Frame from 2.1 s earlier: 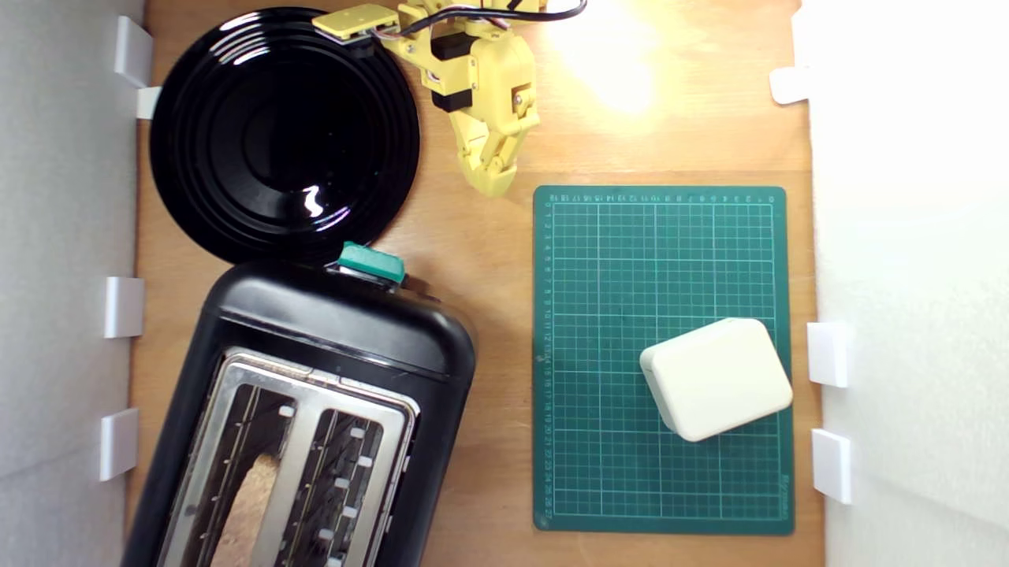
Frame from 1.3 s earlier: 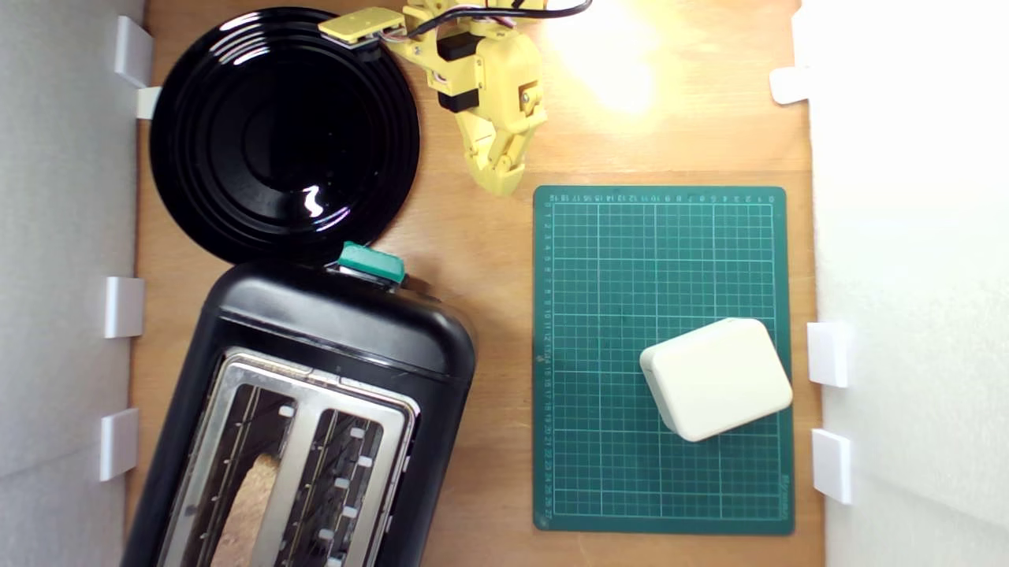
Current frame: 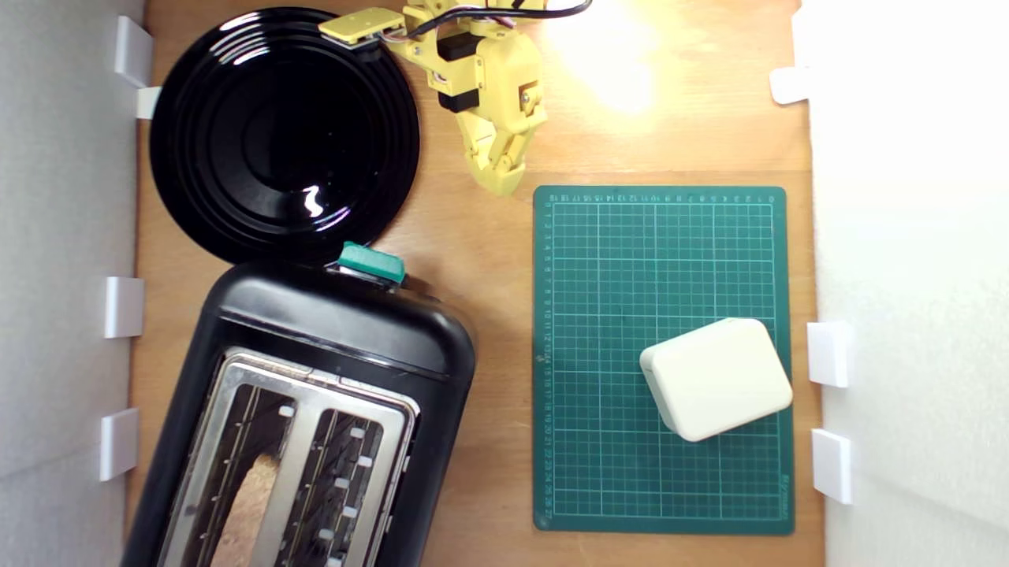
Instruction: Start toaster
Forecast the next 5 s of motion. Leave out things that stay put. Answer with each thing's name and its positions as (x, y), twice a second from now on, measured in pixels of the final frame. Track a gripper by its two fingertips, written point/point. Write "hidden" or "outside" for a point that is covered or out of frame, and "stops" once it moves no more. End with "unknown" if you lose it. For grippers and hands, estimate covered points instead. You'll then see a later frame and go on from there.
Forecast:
slice of bread: (244, 513) (244, 513) (244, 513) (244, 513) (244, 513) (244, 513) (245, 513) (246, 512) (254, 503) (262, 493) hidden
yellow gripper: (497, 192)/(506, 194) (486, 194)/(495, 195) (462, 183)/(473, 186) (388, 202)/(399, 206) (377, 221)/(389, 226) (365, 241)/(379, 246) (357, 259)/(371, 264) (361, 269)/(375, 274) (368, 271)/(382, 275) (375, 272)/(388, 275) (381, 279)/(393, 282)

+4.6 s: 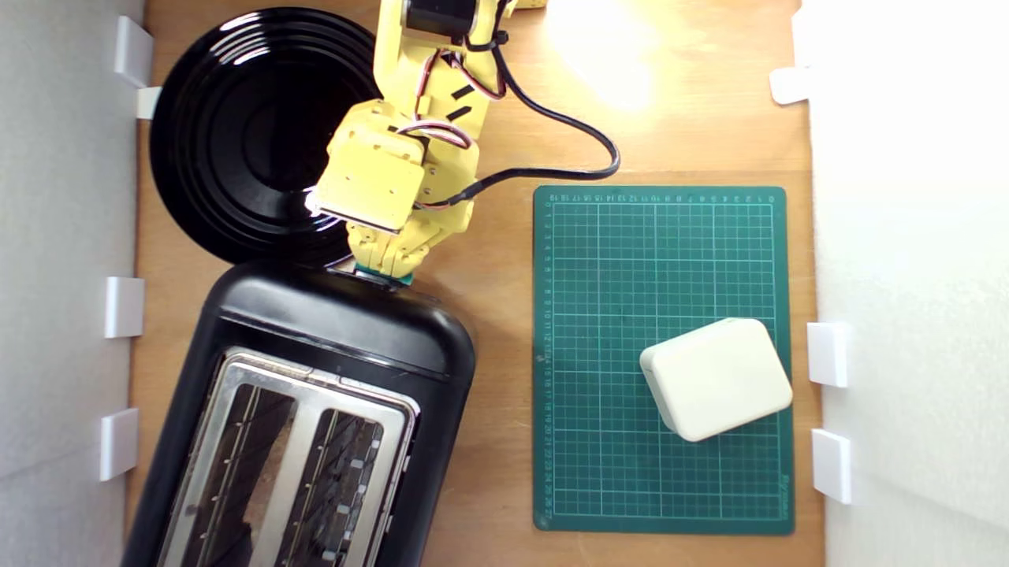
yellow gripper: (377, 273)/(389, 276) (382, 280)/(394, 283) (385, 284)/(397, 288) (383, 282)/(396, 285) (380, 280)/(394, 283) (375, 272)/(388, 276) (375, 271)/(388, 275) (377, 273)/(389, 276) (374, 263)/(387, 266) (372, 253)/(385, 256) (367, 247)/(380, 250)

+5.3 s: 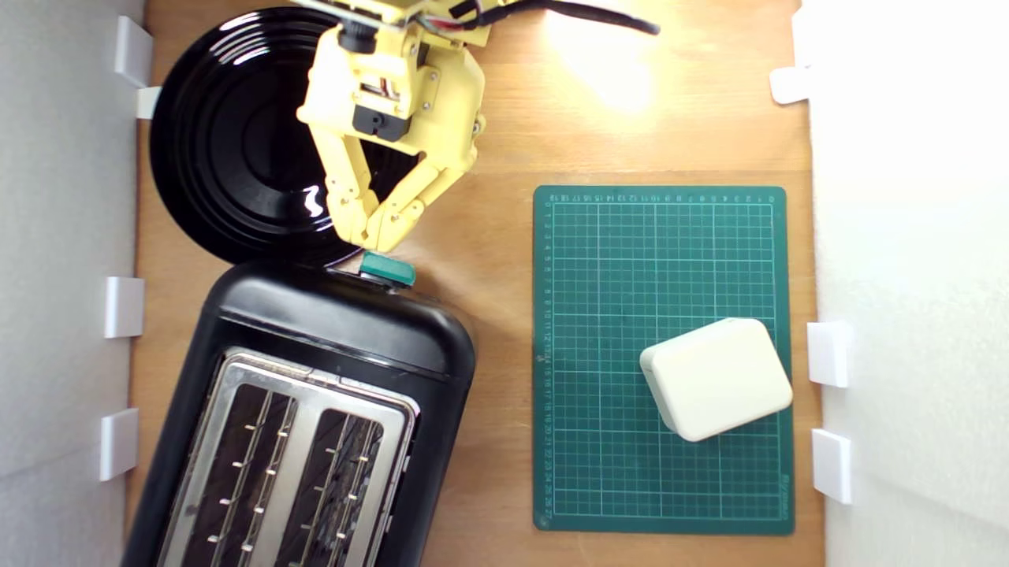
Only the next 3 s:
yellow gripper: (361, 246)/(375, 250) (421, 198)/(434, 202) (425, 201)/(437, 205) (431, 200)/(443, 204) (441, 194)/(452, 197) stops

